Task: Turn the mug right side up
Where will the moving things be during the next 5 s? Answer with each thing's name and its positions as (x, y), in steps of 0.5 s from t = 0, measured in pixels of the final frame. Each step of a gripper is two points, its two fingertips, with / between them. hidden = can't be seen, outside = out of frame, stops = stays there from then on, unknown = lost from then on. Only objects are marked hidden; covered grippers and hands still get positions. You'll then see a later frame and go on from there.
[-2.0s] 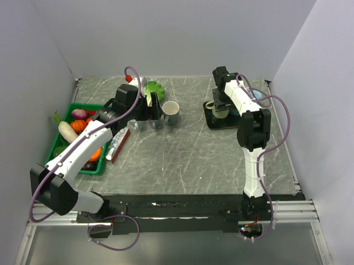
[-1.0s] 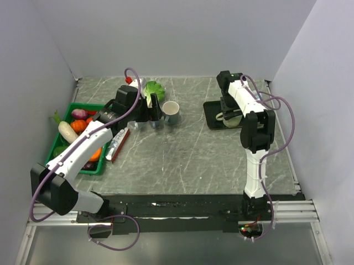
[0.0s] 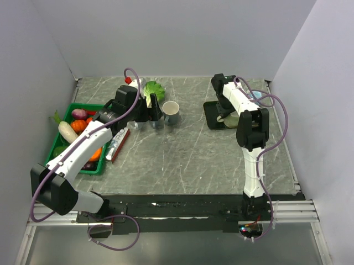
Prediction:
pale green mug: (231, 119) (227, 113) (223, 105) (203, 90) (190, 82) (184, 79) (183, 82) (182, 94) (193, 116) hidden hidden
robot's left gripper: (145, 115)/(162, 114) (145, 116)/(163, 115) (150, 117)/(166, 115) (167, 106)/(178, 103) (177, 99)/(182, 95) (181, 96)/(183, 93) (181, 97)/(181, 96) (176, 107)/(177, 107) (188, 127)/(189, 127) (189, 128)/(190, 128) (185, 127)/(186, 128)
robot's right gripper: (224, 116)/(225, 118) (224, 117)/(225, 118) (219, 106)/(220, 109) (195, 95)/(196, 97) (187, 89)/(187, 90) (184, 90)/(184, 92) (184, 94)/(184, 96) (200, 100)/(213, 111) (229, 109)/(244, 122) (232, 118)/(247, 131) (231, 120)/(246, 134)

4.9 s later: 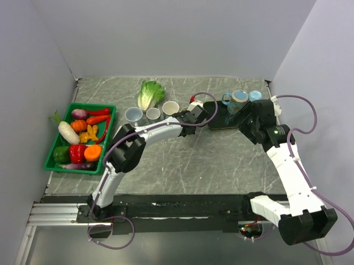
blue butterfly mug: (236, 102) (236, 102) (236, 102) (236, 102) (236, 102) (236, 103) (238, 107) (240, 111) (241, 112) stops
robot's left gripper: (185, 128)/(186, 128) (182, 123)/(193, 127) (182, 113)/(198, 116) (166, 112)/(184, 113) (154, 111)/(171, 111) (146, 115)/(163, 114) stops
robot's right gripper: (232, 119)/(246, 133) (234, 113)/(246, 129) (230, 90)/(239, 106) (230, 92)/(232, 107) (230, 87)/(230, 102) (228, 93)/(227, 107) (230, 97)/(228, 111) (236, 102)/(235, 116) (235, 98)/(237, 112) (233, 105)/(235, 115) (232, 109)/(233, 112)

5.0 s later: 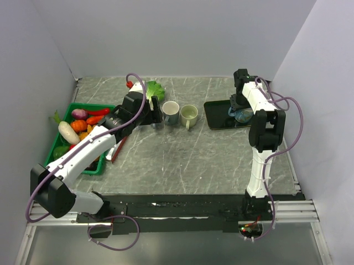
blue butterfly mug: (243, 114) (237, 109) (230, 104) (221, 93) (213, 72) (198, 73) (196, 73) (192, 74) (182, 83) (173, 93) (152, 116)
robot's left gripper: (145, 116)/(162, 114) (146, 116)/(162, 114) (148, 116)/(164, 114) (158, 108)/(174, 106) (174, 102)/(184, 100) (180, 91)/(186, 92) (183, 87)/(186, 86) (187, 87)/(187, 86) (185, 92)/(186, 91) (166, 102)/(169, 102) (137, 124)/(141, 124)
robot's right gripper: (232, 109)/(233, 112) (229, 109)/(230, 112) (222, 104)/(223, 107) (212, 97)/(214, 100) (206, 84)/(207, 86) (193, 91)/(193, 93) (189, 92)/(189, 94) (188, 92)/(188, 93) (187, 97)/(187, 98) (180, 105)/(185, 112) (188, 115)/(200, 124)

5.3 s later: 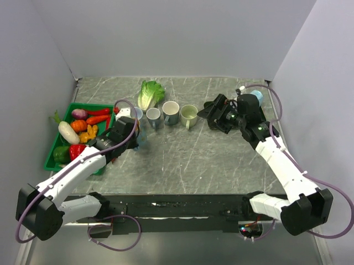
light blue faceted mug: (252, 102) (252, 102) (252, 102) (252, 102) (252, 102) (252, 102) (252, 103) (253, 105) (255, 110) (256, 113) (256, 114)
robot's left gripper: (131, 140)/(135, 139) (132, 143)/(136, 143) (128, 143)/(138, 142) (122, 141)/(140, 136) (129, 124)/(147, 121) (140, 111)/(159, 108) (139, 109)/(157, 106) (132, 106)/(150, 101) (130, 107)/(148, 103) (128, 108)/(145, 103) (126, 109)/(143, 103)
robot's right gripper: (199, 113)/(210, 123) (215, 109)/(225, 122) (216, 109)/(228, 122) (225, 103)/(236, 118) (241, 91)/(250, 106) (243, 89)/(247, 104) (248, 90)/(249, 106) (250, 95)/(249, 110) (253, 102)/(253, 116) (254, 101)/(255, 115) (251, 103)/(253, 117)

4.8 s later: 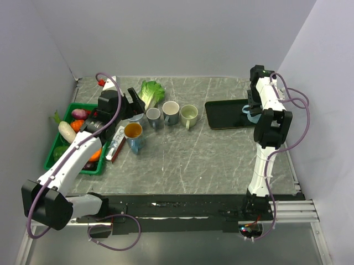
light blue faceted mug: (256, 114) (255, 114) (255, 115) (255, 114) (252, 109) (235, 84) (206, 82) (186, 84) stops
robot's left gripper: (126, 109)/(144, 103) (125, 110)/(142, 104) (124, 110)/(141, 104) (123, 110)/(140, 104) (123, 110)/(140, 104) (138, 99)/(153, 94) (167, 97)/(176, 96) (171, 97)/(176, 97) (175, 103)/(178, 102) stops
robot's right gripper: (251, 103)/(253, 117) (252, 104)/(253, 118) (250, 108)/(251, 119) (249, 113)/(249, 114) (244, 106)/(245, 108) (226, 88)/(227, 90) (196, 91)/(196, 92) (182, 100)/(182, 100) (180, 102)/(180, 102) stops

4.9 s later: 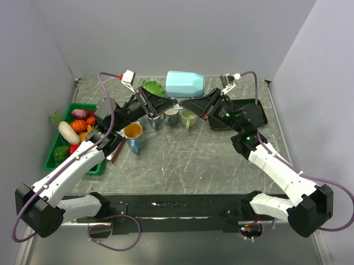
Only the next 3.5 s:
light blue faceted mug: (185, 85) (185, 89) (170, 105) (161, 119) (159, 131) (159, 135) stops
robot's left gripper: (177, 101)/(178, 101) (175, 102)/(176, 102) (162, 112)/(164, 111) (150, 139)/(153, 139) (153, 139)/(156, 139) (154, 141)/(157, 141) (148, 141)/(166, 143) (142, 127)/(161, 127)
robot's right gripper: (180, 102)/(180, 102) (176, 105)/(178, 106) (175, 116)/(184, 123) (187, 124)/(201, 131) (191, 123)/(204, 131) (193, 123)/(206, 131) (194, 125)/(207, 134) (206, 127)/(222, 135)

